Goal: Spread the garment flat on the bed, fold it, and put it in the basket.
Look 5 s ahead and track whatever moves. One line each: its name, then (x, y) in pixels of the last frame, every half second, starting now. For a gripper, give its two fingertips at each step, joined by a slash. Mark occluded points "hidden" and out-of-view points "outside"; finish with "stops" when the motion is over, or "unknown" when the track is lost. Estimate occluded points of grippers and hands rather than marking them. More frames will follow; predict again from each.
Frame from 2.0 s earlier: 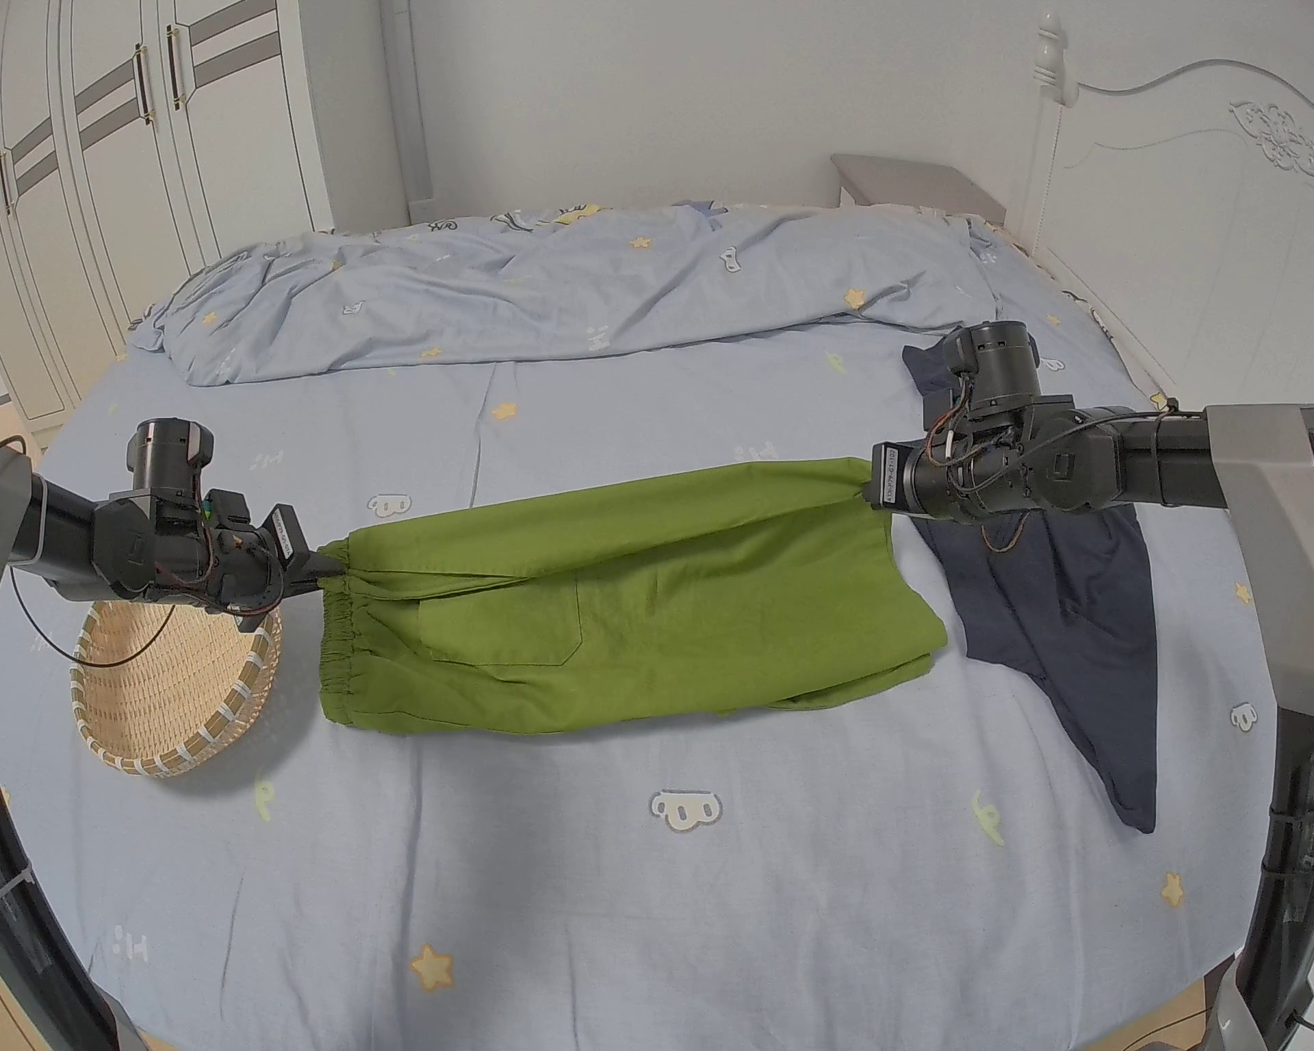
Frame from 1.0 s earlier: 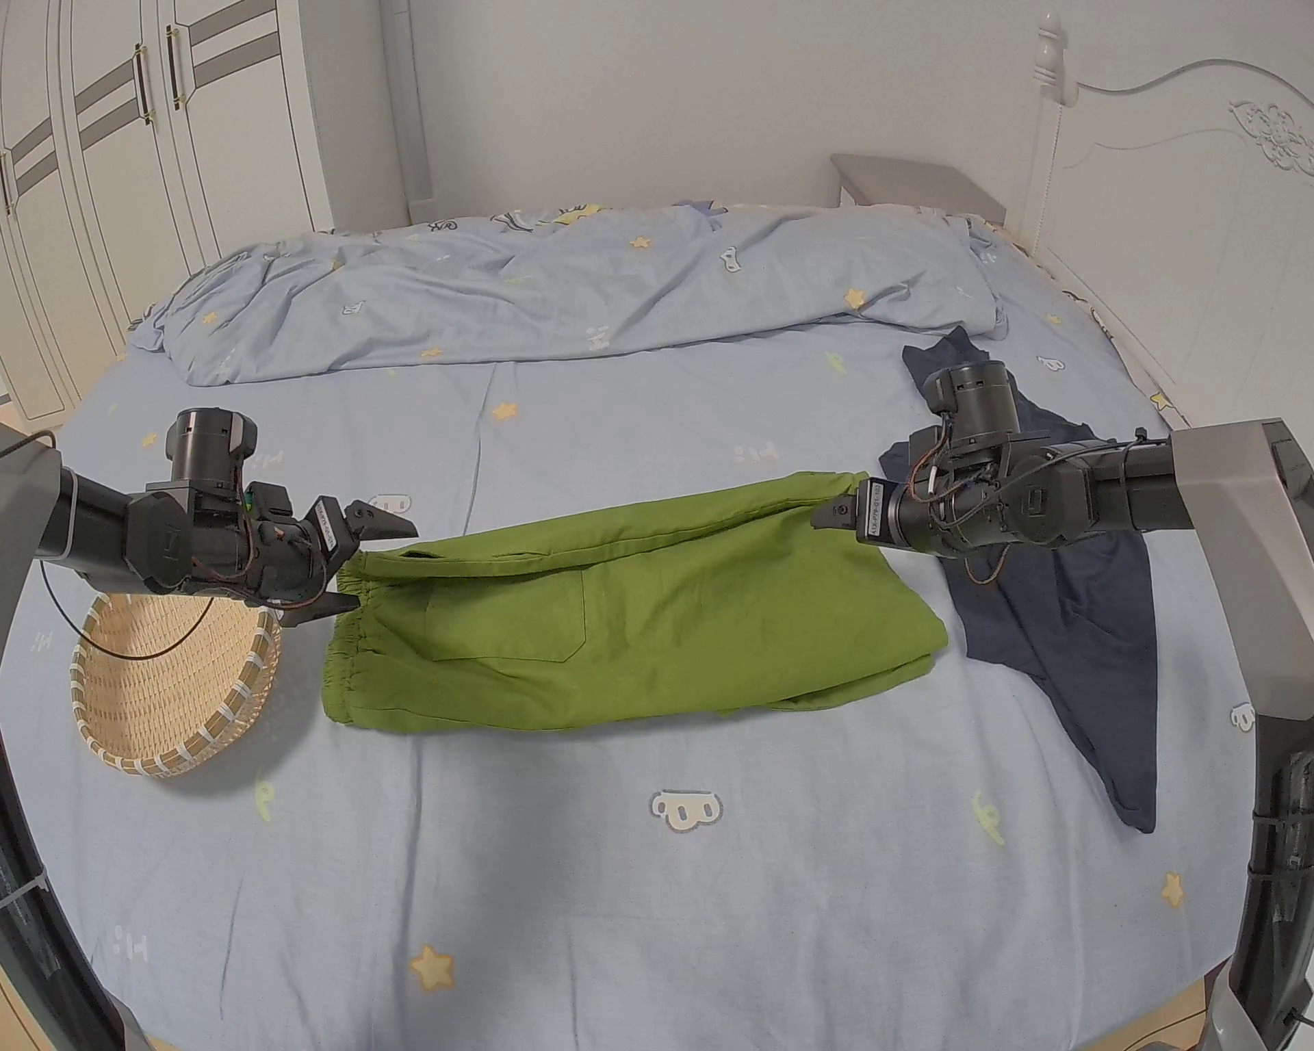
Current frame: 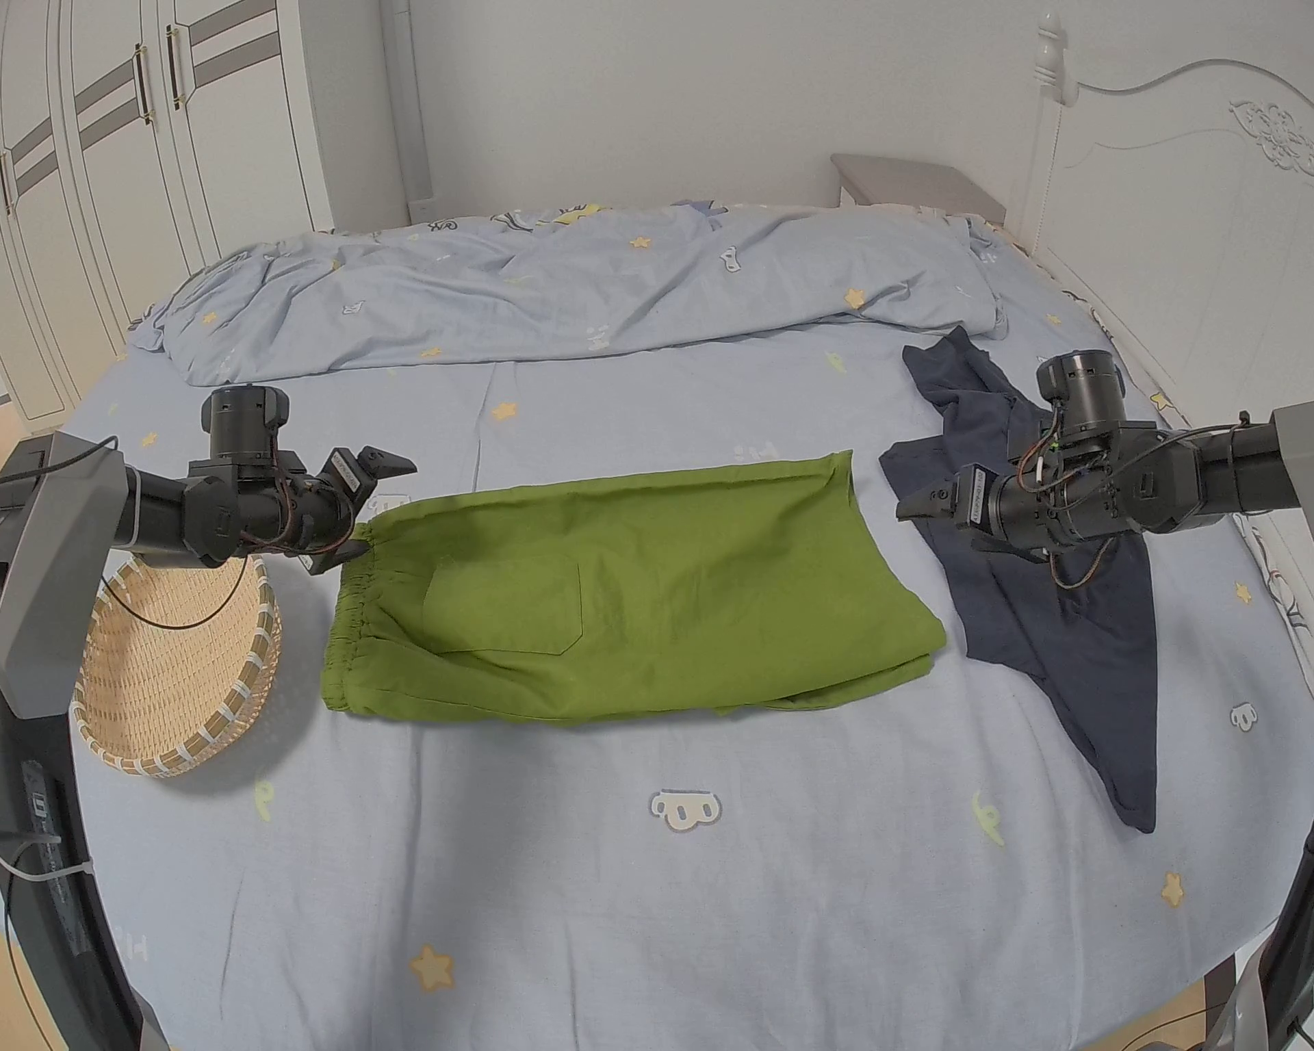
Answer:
green shorts: (626, 597) (625, 597) (623, 597) (622, 597) (622, 597) (616, 595) (604, 589) (604, 589) (604, 591) (604, 593) (614, 669)
robot's left gripper: (365, 539)/(411, 468) (334, 615)/(385, 561) (345, 649)/(396, 605) (348, 656)/(398, 615) (359, 651)/(404, 616) (375, 629)/(383, 623) (363, 602)/(371, 596) (363, 601)/(370, 595) (363, 603)/(371, 596) (359, 604)/(367, 598) (344, 665)/(352, 658)
robot's right gripper: (901, 513)/(974, 542) (922, 518)/(978, 551) (904, 555)/(958, 586) (901, 562)/(955, 593) (901, 562)/(955, 593) (903, 560)/(957, 591) (883, 583)/(938, 613) (851, 627)/(909, 655) (881, 642)/(887, 645) (891, 650)/(897, 653) (930, 732)/(937, 733)

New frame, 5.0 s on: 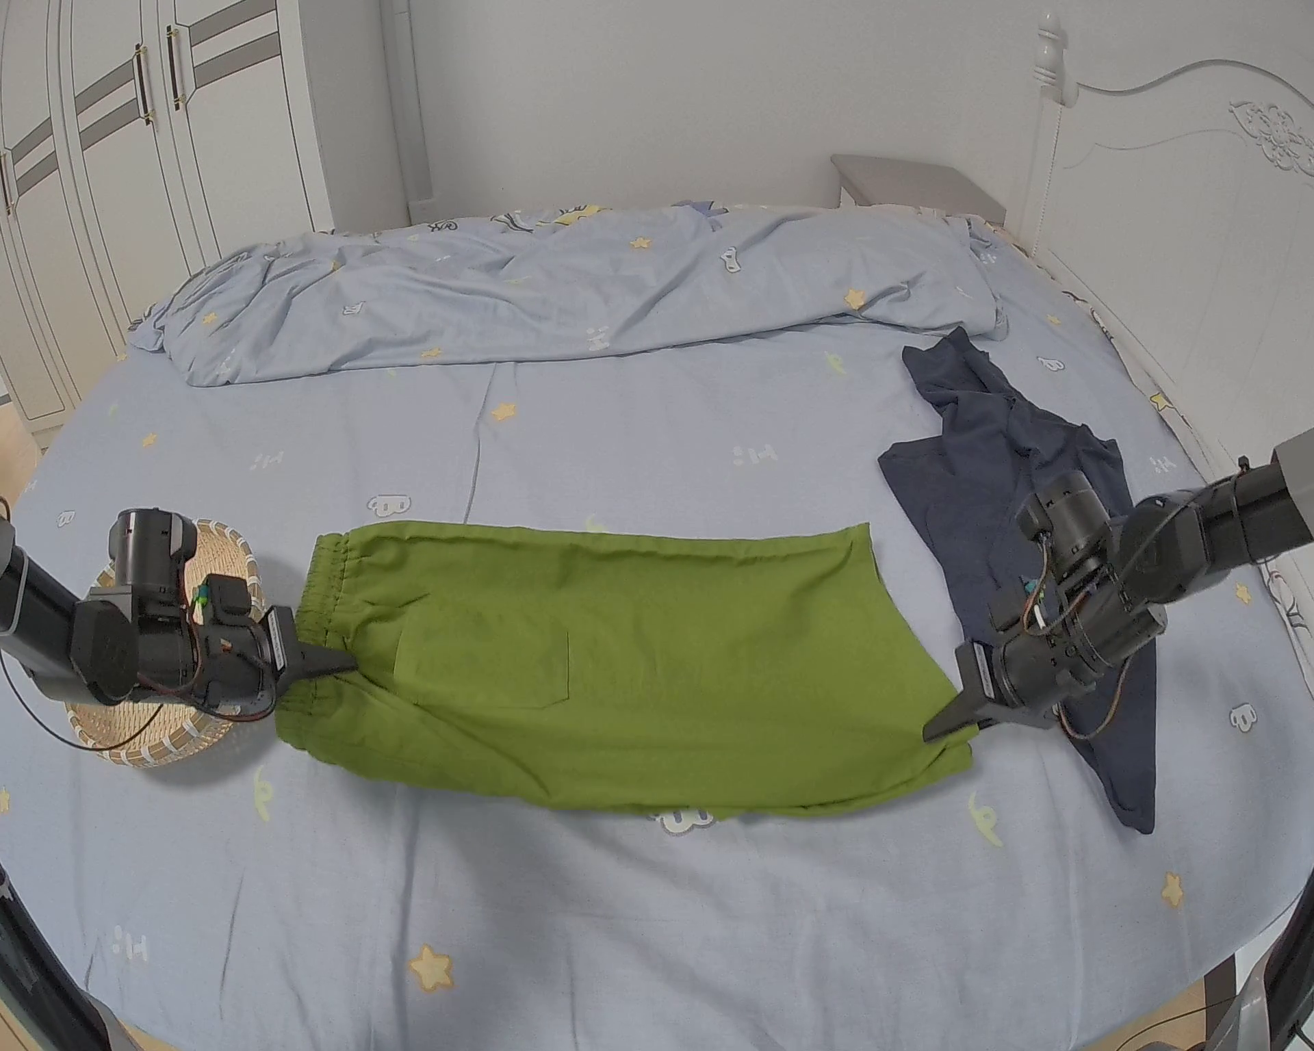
green shorts: (614, 669) (608, 716) (602, 764) (595, 811) (542, 809) (526, 799) (574, 792) (652, 807) (687, 827) (691, 836) (690, 840)
robot's left gripper: (344, 665)/(352, 658) (312, 797)/(320, 794) (297, 805)/(305, 803) (276, 781)/(285, 779) (199, 730)/(208, 727) (226, 718)/(236, 716) (366, 683)/(382, 683) (601, 736)/(624, 739) (720, 761)/(743, 763) (728, 781)/(865, 796) (713, 731)/(856, 690)
robot's right gripper: (930, 732)/(937, 733) (950, 885)/(958, 884) (945, 914)/(956, 912) (914, 892)/(994, 880) (936, 794)/(1015, 793) (940, 788)/(1019, 788) stops

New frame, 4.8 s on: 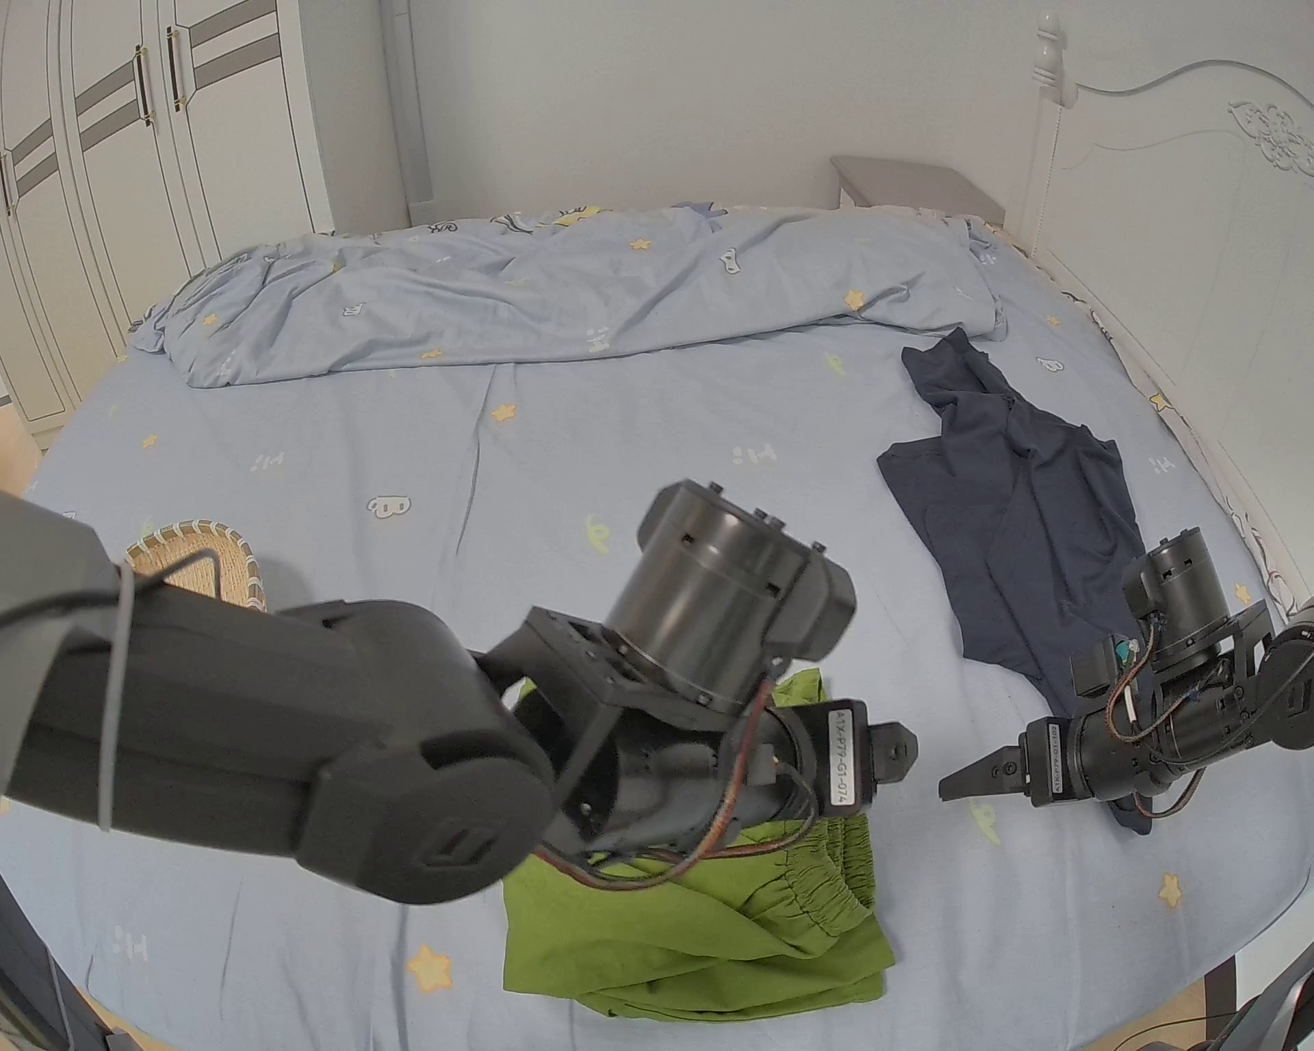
green shorts: (690, 840) (690, 840) (690, 840) (690, 840) (710, 842) (599, 819) (437, 725) (415, 712) (418, 722) (427, 721) (414, 674)
robot's left gripper: (752, 756)/(904, 741) (540, 730)/(631, 668) (482, 821)/(560, 793) (548, 842)/(626, 811) (622, 836)/(641, 829) (525, 793)/(534, 789) (399, 675)/(407, 670) (382, 658)/(390, 653) (396, 670)/(404, 666) (419, 695)/(427, 692) (414, 603)/(423, 604)

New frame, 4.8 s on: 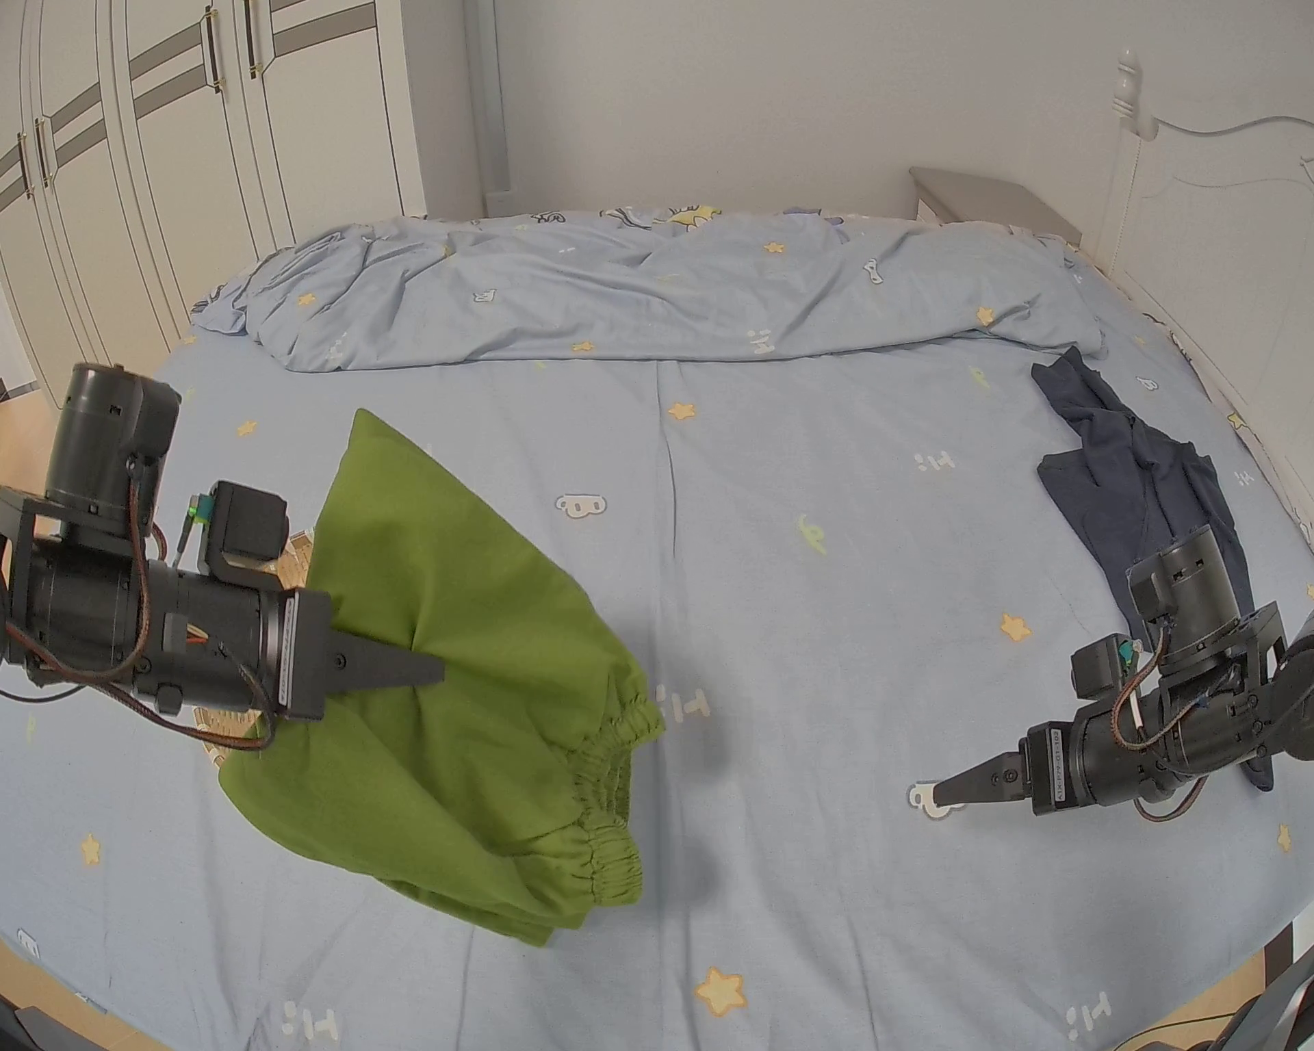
green shorts: (433, 698) (386, 637) (339, 577) (326, 630) stops
robot's left gripper: (431, 666)/(440, 666) (328, 483)/(335, 481) (290, 505)/(295, 502) (268, 608)/(274, 605) (271, 628)/(278, 626) (228, 598)/(300, 584) (151, 534)/(230, 527) (21, 662)/(89, 701) (80, 891)/(167, 1004) (93, 917)/(187, 990) (46, 885)/(134, 927)
robot's right gripper: (939, 795)/(1022, 789) (942, 793)/(1026, 786) (947, 786)/(1031, 779) (947, 787)/(1032, 777) (948, 786)/(1033, 776) (949, 785)/(1034, 774) (1044, 722)/(1123, 700) (1230, 751)/(1282, 705) (1285, 842)/outside (1265, 853)/outside (1281, 858)/outside

